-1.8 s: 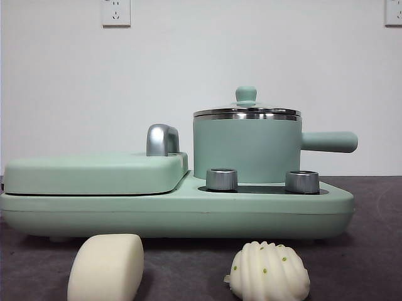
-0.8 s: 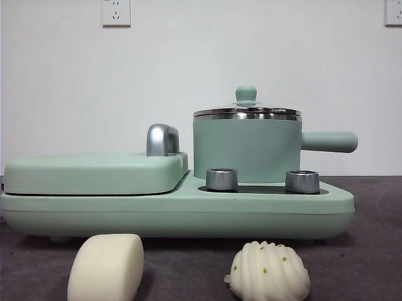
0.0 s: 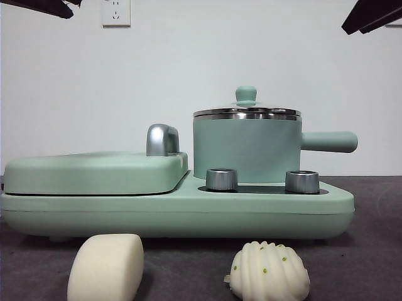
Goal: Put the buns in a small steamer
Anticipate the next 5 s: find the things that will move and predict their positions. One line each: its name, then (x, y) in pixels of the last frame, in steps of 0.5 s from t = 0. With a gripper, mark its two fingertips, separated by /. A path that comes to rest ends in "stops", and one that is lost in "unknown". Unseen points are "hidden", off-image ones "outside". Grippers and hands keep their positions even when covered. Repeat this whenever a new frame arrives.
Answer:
glass lid with green knob: (247, 105) (247, 105) (247, 105) (247, 105) (247, 105) (247, 105) (248, 98) (218, 81) (152, 68) (89, 65) (72, 59)
left gripper: (80, 4)/(71, 16) (134, 11)/(122, 24) (203, 34)/(185, 48) (253, 62)/(234, 72) (262, 90)/(244, 95) (260, 97)/(245, 100) (260, 87)/(247, 90) (231, 65)/(218, 68) (167, 49)/(155, 51) (107, 45)/(95, 48) (92, 38)/(79, 42)
right gripper: (345, 30)/(362, 31) (330, 10)/(354, 16) (324, 0)/(350, 6) (323, 0)/(349, 5) (323, 0)/(349, 5) (323, 0)/(349, 4) (323, 0)/(349, 4) (323, 0)/(349, 4) (321, 0)/(347, 4) (292, 17)/(315, 23) (208, 100)/(230, 108)

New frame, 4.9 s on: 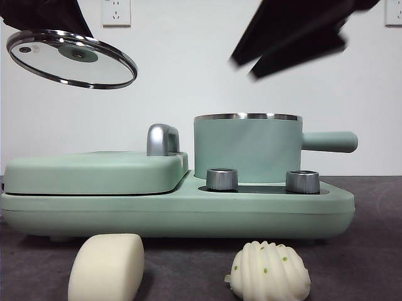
smooth white bun: (106, 271) (106, 271) (105, 271) (104, 267) (102, 188) (224, 66) (260, 37) (238, 105) hidden hidden hidden
right gripper: (234, 63)/(253, 76) (143, 193)/(174, 187) (84, 254)/(126, 233) (90, 296)/(130, 286) (100, 208)/(144, 196) (221, 65)/(255, 88) (255, 35)/(285, 50) (233, 106)/(256, 109) (226, 128)/(259, 130) (213, 57)/(249, 66) (238, 53)/(278, 68)

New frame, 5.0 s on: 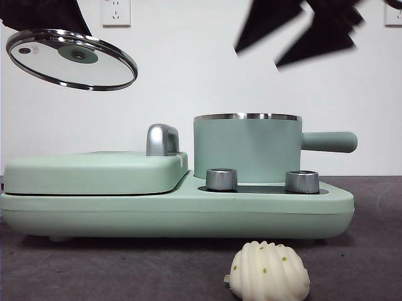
glass lid with green knob: (72, 60) (72, 60) (72, 60) (72, 60) (71, 60) (71, 61) (71, 61) (70, 63) (70, 63) (70, 63) (91, 59)
ridged bun with green specks: (269, 273) (269, 273) (269, 273) (276, 274) (296, 235) (316, 37) (267, 72) hidden hidden hidden hidden
left gripper: (90, 36)/(78, 41) (90, 36)/(78, 41) (90, 36)/(78, 41) (90, 36)/(78, 41) (90, 36)/(78, 41) (90, 37)/(77, 41) (90, 37)/(77, 42) (89, 39)/(76, 43) (89, 39)/(76, 43) (89, 39)/(76, 43) (108, 35)/(96, 40)
right gripper: (237, 51)/(278, 66) (256, 112)/(295, 131) (241, 177)/(283, 173) (251, 249)/(290, 228) (286, 237)/(316, 215) (303, 26)/(340, 25) (257, 65)/(281, 65) (247, 116)/(271, 116) (259, 102)/(287, 107) (282, 58)/(317, 70) (345, 27)/(374, 42)

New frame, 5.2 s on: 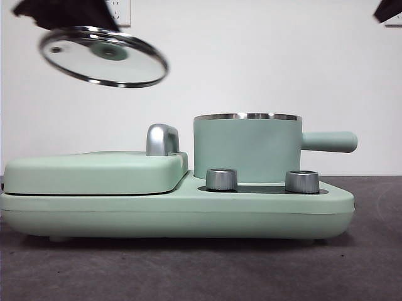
glass lid with green knob: (104, 56) (187, 62) (225, 80) (247, 95) (246, 100) (246, 102) stops
left gripper: (120, 33)/(107, 38) (201, 44)/(187, 47) (237, 64)/(224, 68) (258, 82)/(245, 86) (258, 89)/(244, 93) (258, 94)/(245, 97) (260, 97)/(246, 100) (259, 97)/(245, 100) (259, 97)/(244, 100) (259, 95)/(239, 99) (259, 68)/(227, 79)
right gripper: (378, 19)/(401, 34) (381, 0)/(401, 18) outside outside outside outside outside outside (382, 1)/(401, 23) (384, 3)/(401, 27) (384, 4)/(401, 28)

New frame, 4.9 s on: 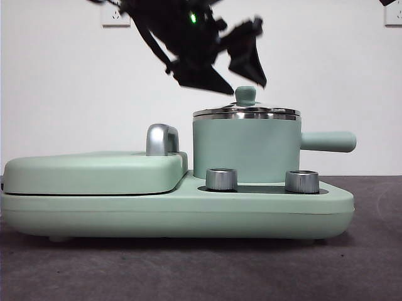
left gripper: (264, 84)/(232, 93) (224, 46)/(190, 66) (157, 52)/(121, 79) (97, 65)/(70, 88) (84, 69)/(76, 79) (70, 62)/(66, 69) outside outside outside outside outside
right gripper: (384, 4)/(401, 28) (371, 12)/(400, 41) (324, 37)/(361, 67) (287, 62)/(314, 83) (295, 67)/(303, 73) (295, 66)/(300, 71) (295, 66)/(300, 71) (295, 66)/(300, 71) (294, 64)/(299, 69) (293, 61)/(298, 66) outside

